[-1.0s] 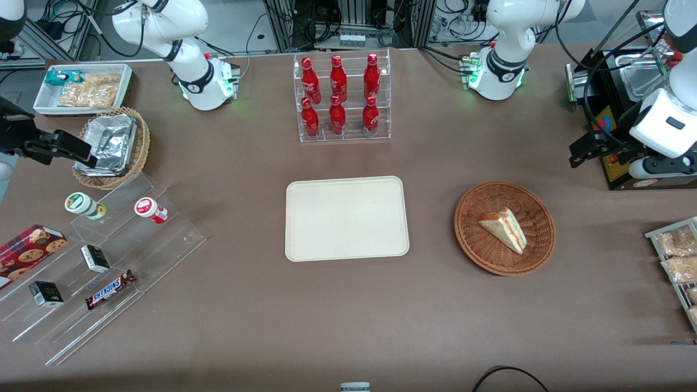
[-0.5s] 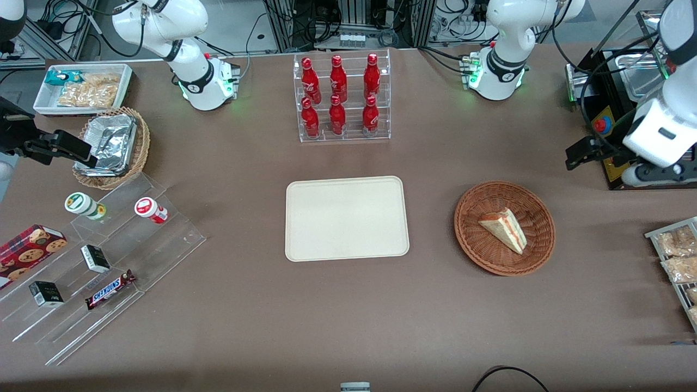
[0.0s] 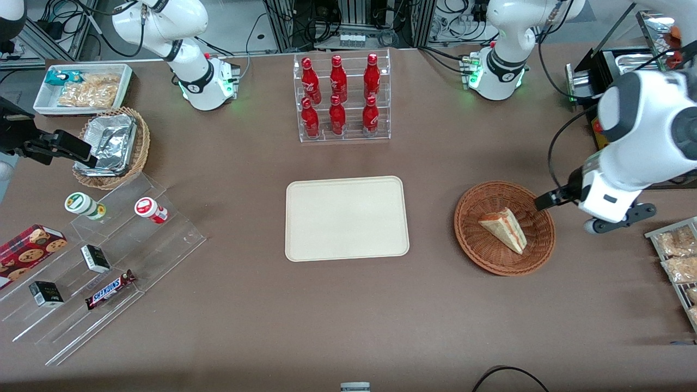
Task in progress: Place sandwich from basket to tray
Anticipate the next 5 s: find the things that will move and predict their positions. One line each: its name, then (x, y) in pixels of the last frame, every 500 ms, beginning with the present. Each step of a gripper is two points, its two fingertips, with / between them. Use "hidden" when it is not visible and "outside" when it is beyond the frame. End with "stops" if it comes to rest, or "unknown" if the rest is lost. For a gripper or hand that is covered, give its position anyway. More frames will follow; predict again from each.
triangular sandwich: (504, 230) (504, 230) (505, 231) (505, 233) (506, 222) (430, 209) (386, 215) (357, 220) (351, 219) (345, 217) (345, 217)
right gripper: (538, 207)/(536, 200) (509, 223)/(505, 217) (508, 227)/(503, 222) (508, 232)/(501, 226) (509, 220)/(502, 213) (435, 207)/(424, 200) (393, 214)/(379, 212) (364, 219)/(349, 220) (359, 217)/(343, 218) (354, 215)/(337, 216) (419, 219)/(407, 216)

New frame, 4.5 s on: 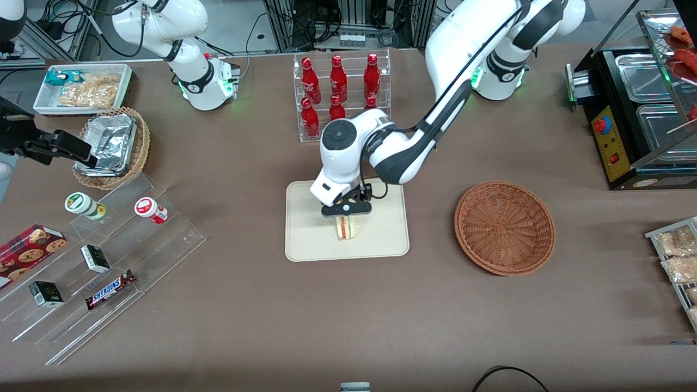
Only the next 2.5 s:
right gripper: (354, 215)/(337, 216) (420, 219)/(409, 216) (487, 224)/(481, 217) (515, 204)/(511, 194) (543, 183)/(539, 170) (570, 162)/(568, 147)

